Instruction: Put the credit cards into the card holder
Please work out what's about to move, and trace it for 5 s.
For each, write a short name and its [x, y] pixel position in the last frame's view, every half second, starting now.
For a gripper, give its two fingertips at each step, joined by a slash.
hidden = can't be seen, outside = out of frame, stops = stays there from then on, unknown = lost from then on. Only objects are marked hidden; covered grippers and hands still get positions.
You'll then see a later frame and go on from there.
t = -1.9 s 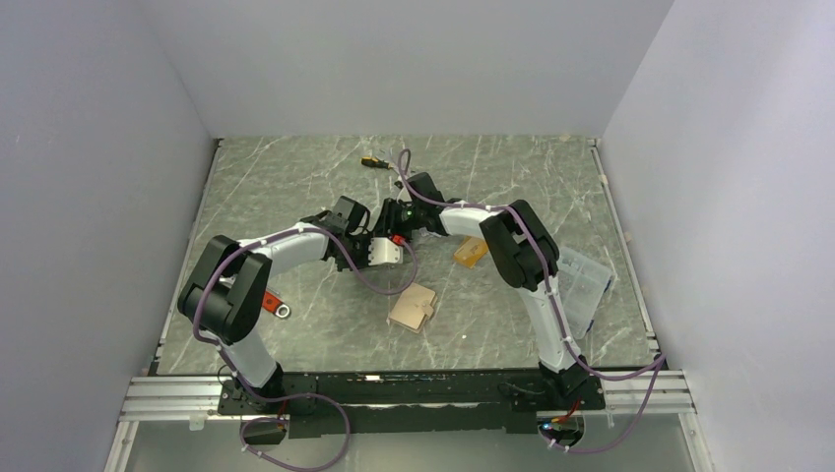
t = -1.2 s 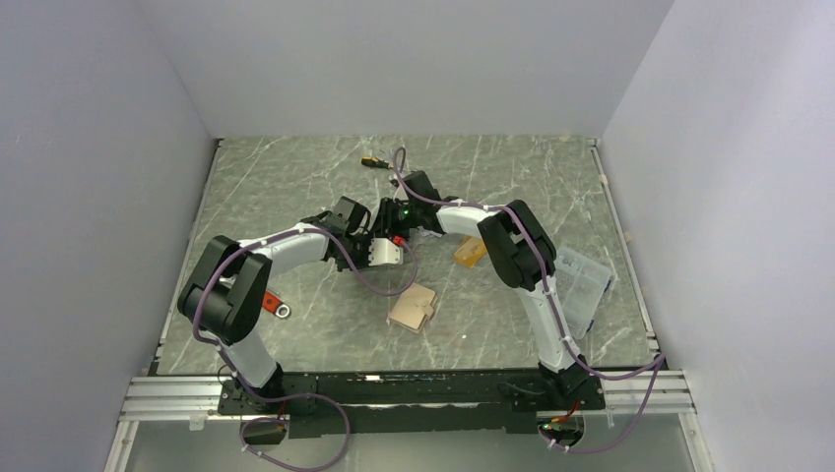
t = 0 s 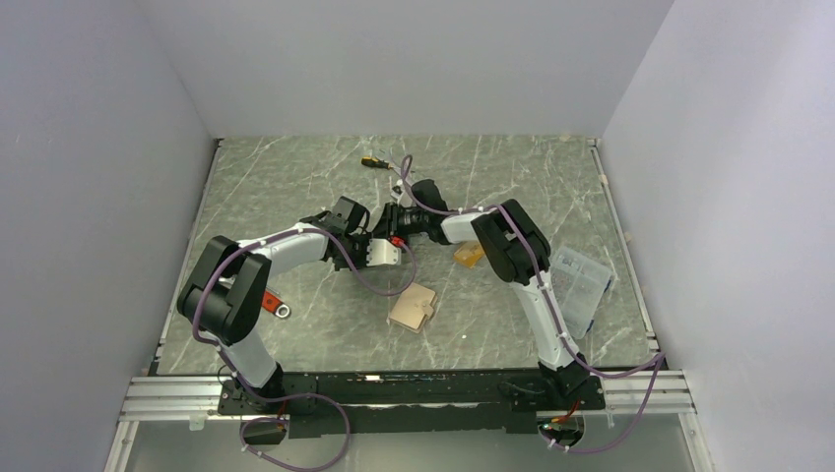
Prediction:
robot's left gripper: [355, 261]/[355, 261] [354, 260]/[354, 260] [351, 251]/[351, 251] [346, 245]/[346, 246] [355, 254]/[355, 254] [353, 227]/[361, 250] [353, 222]/[357, 245] [355, 222]/[357, 244] [358, 231]/[354, 253] [358, 241]/[356, 251] [356, 248]/[356, 248]
robot's right gripper: [362, 246]/[366, 249] [361, 258]/[362, 259] [362, 260]/[362, 260] [369, 259]/[369, 259] [370, 252]/[370, 253] [374, 259]/[374, 259] [371, 257]/[371, 258] [369, 260]/[370, 260] [367, 257]/[367, 257] [366, 249]/[366, 249] [366, 246]/[370, 245]

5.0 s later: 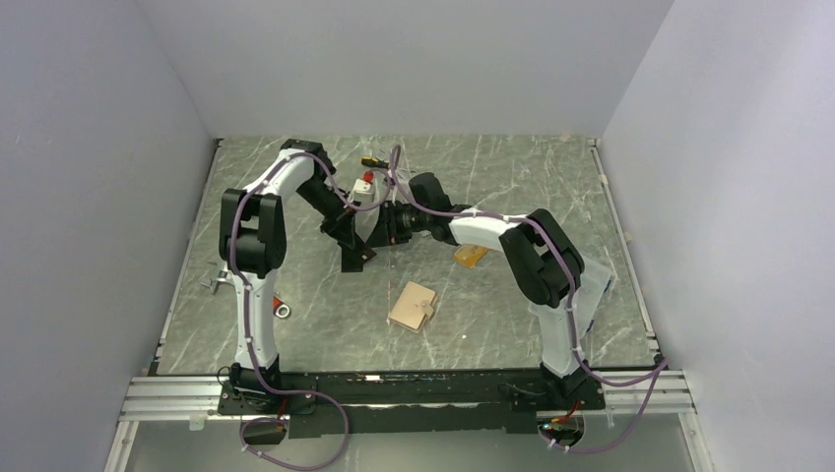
black credit card: [360, 248] [360, 244] [364, 248] [367, 245] [370, 241] [369, 234] [367, 225] [371, 221] [375, 217] [357, 221] [359, 213]
black credit card: hidden hidden hidden hidden hidden hidden hidden hidden [376, 218] [356, 223] [357, 221]
robot's left gripper: [356, 247]/[356, 247] [356, 242]/[356, 242] [360, 247]/[360, 247] [359, 233]/[357, 244] [336, 197]/[342, 222] [324, 182]/[337, 197] [333, 217]/[349, 217] [346, 216]/[352, 217] [349, 211]/[350, 214] stops
robot's right gripper: [366, 245]/[370, 244] [369, 229]/[383, 219] [362, 249]/[368, 238] [360, 243]/[360, 243] [370, 241]/[371, 241] [372, 232]/[373, 231] [362, 225]/[362, 224] [366, 220]/[366, 220] [379, 217]/[379, 217] [356, 220]/[356, 220] [360, 210]/[361, 210]

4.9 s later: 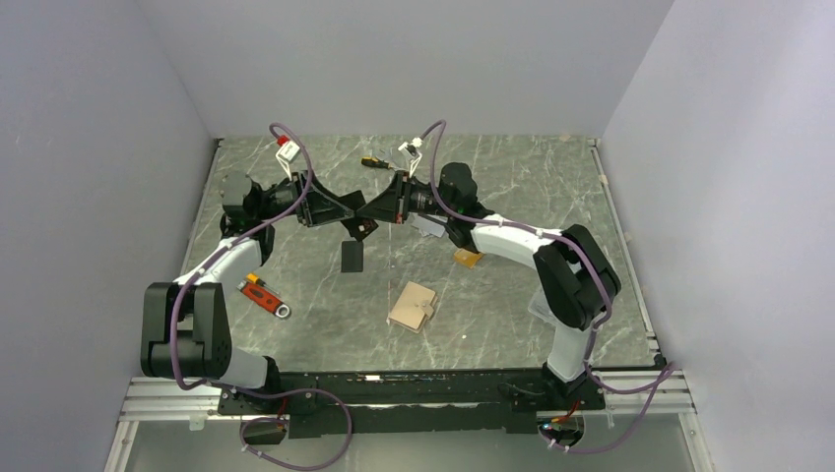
black credit card: [359, 214] [364, 206] [377, 228] [393, 257] [407, 288] [428, 301] [442, 310] [448, 310] [453, 310] stops
black credit card: [357, 220] [357, 222] [357, 231] [357, 242] [360, 248] [365, 254] [369, 258] hidden hidden hidden hidden
robot's left gripper: [354, 209]/[353, 214] [353, 213]/[353, 214] [350, 215]/[350, 215] [363, 246]/[363, 246] [352, 240]/[359, 243] [342, 240]/[357, 247] [378, 251]/[387, 268] [399, 267]/[414, 297] [419, 276]/[436, 307] [422, 277]/[437, 309] [419, 270]/[434, 303]
robot's right gripper: [359, 211]/[359, 211] [368, 204]/[368, 204] [375, 202]/[375, 202] [392, 234]/[393, 233] [408, 286]/[408, 286] [428, 296]/[428, 296] [443, 306]/[444, 306] [449, 306]/[450, 306] [458, 306]/[458, 306] stops

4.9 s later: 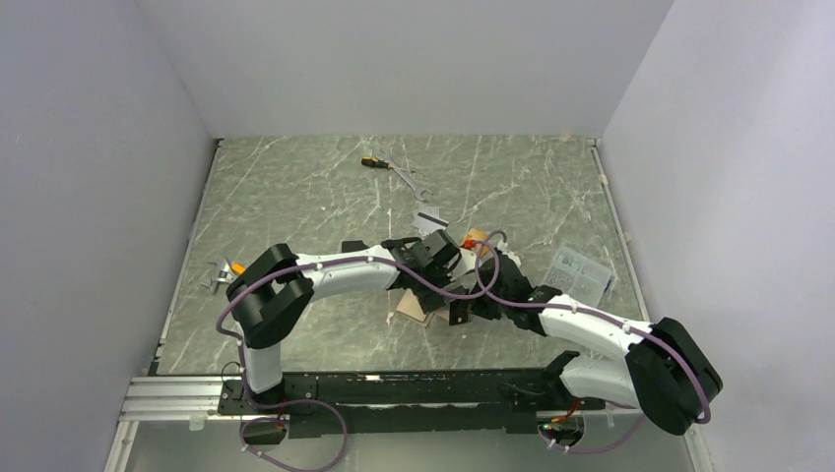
black credit card: [459, 309] [458, 303] [459, 302] [459, 301] [459, 301] [453, 305] [448, 311] [443, 311] [440, 308] [437, 304] [435, 299]
robot's left gripper: [419, 271]/[434, 304] [406, 265]/[421, 296] [397, 263]/[410, 287] [395, 268]/[402, 280] [403, 273]/[407, 279] [405, 284]/[405, 284] [405, 285]/[405, 285] [406, 287]/[406, 287] stops
robot's right gripper: [464, 305]/[465, 305] [463, 301]/[463, 301] [463, 299]/[464, 299] [464, 299]/[464, 299] [463, 298]/[464, 299] [455, 302]/[455, 302] [447, 310]/[447, 310] [444, 308]/[444, 308] [441, 306]/[441, 306] [440, 300]/[440, 300] [435, 297]/[436, 297]

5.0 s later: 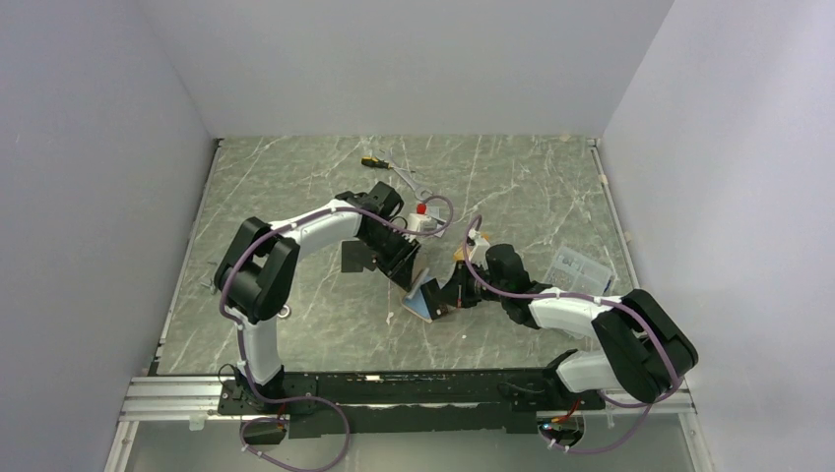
black credit card: [434, 299] [431, 296] [425, 292] [421, 289] [415, 283] [414, 281] [426, 277] [434, 297] [434, 304] [428, 299] [421, 292]
robot's left gripper: [406, 285]/[410, 289] [401, 284]/[403, 285] [399, 284]/[401, 286] [394, 283]/[400, 286] [391, 279]/[398, 283] [394, 284]/[396, 285] [393, 285]/[393, 285] [392, 285]/[392, 285] [393, 285]/[395, 286] [394, 285]/[399, 287] [399, 282]/[404, 285]
robot's right gripper: [435, 297]/[435, 296] [432, 294]/[432, 294] [427, 289]/[427, 289] [423, 289]/[423, 289] [415, 279]/[416, 279] [413, 282]/[413, 282] [432, 281]/[432, 281] [442, 307]/[443, 307] [435, 304]/[435, 304] [429, 294]/[429, 294] [419, 288]/[419, 288]

